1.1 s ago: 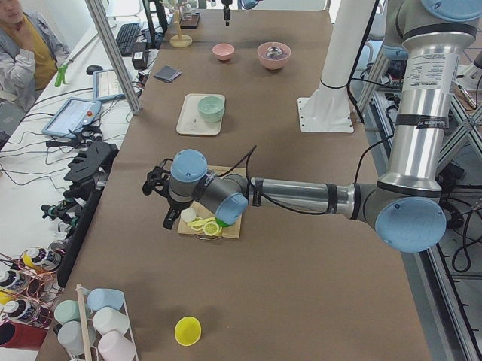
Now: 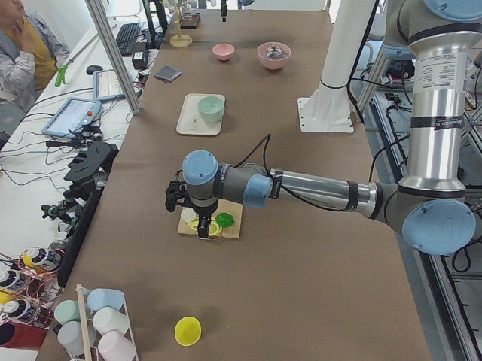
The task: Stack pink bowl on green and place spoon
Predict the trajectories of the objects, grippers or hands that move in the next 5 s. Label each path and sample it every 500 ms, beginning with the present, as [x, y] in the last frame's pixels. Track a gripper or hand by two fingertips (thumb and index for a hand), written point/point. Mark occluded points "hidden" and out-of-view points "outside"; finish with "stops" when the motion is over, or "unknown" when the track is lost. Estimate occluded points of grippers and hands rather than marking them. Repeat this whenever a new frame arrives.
small pink bowl: [223, 52] [223, 52] [223, 52] [222, 52] [219, 53] [214, 60] [209, 75] [204, 88] [206, 91] [207, 95] [209, 98]
white spoon: hidden hidden hidden [210, 184] [210, 184] [210, 184] [210, 184] [210, 183] [209, 173] [208, 164] [206, 147]
left gripper: [203, 238]/[203, 234] [209, 236]/[210, 231] [209, 220]/[210, 216] [209, 203]/[210, 199] [211, 190]/[211, 186] [211, 185]/[211, 180] [208, 189]/[208, 184] [205, 191]/[205, 185] [204, 180]/[204, 176] [203, 169]/[203, 166] [200, 151]/[200, 149]
right gripper: [224, 22]/[224, 20] [224, 24]/[224, 22] [223, 37]/[223, 35] [222, 51]/[222, 48] [219, 51]/[219, 49] [215, 58]/[216, 56] [212, 73]/[213, 71] [209, 86]/[210, 84] [210, 89]/[212, 87] stops
human hand on the left: [16, 27]/[22, 20] [17, 26]/[24, 19] [34, 49]/[41, 46] [47, 69]/[54, 68] [25, 44]/[31, 38] [12, 29]/[18, 19] [10, 25]/[17, 16] [9, 23]/[17, 13] [11, 23]/[18, 14] [12, 23]/[19, 15] [12, 25]/[20, 18]

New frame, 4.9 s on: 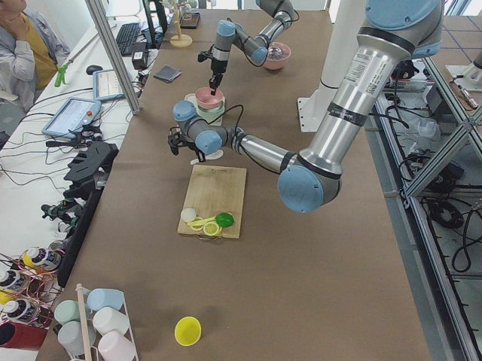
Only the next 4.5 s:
white spoon: [208, 157] [201, 121] [197, 97] [202, 102] [207, 108] stops
left gripper: [202, 162]/[202, 159] [196, 125]/[196, 123] [191, 106]/[192, 103] [190, 131]/[190, 128] [188, 156]/[189, 153] [170, 217]/[173, 214] [170, 250]/[173, 247] [184, 264]/[186, 260] [185, 262]/[187, 258] [183, 259]/[186, 255]
right gripper: [212, 95]/[215, 92] [211, 79]/[214, 78] [209, 66]/[212, 64] [207, 56]/[209, 54] [205, 46]/[206, 44] [207, 31]/[208, 29] [211, 24]/[211, 22] [214, 23]/[215, 22] [217, 21]/[218, 20] [219, 19]/[220, 17]
human hand on the left: [13, 23]/[20, 16] [11, 30]/[19, 23] [10, 34]/[18, 28] [12, 33]/[19, 26] [14, 32]/[20, 24] [11, 30]/[16, 22] [8, 28]/[14, 19] [6, 25]/[13, 14] [26, 41]/[35, 40] [47, 58]/[56, 67]

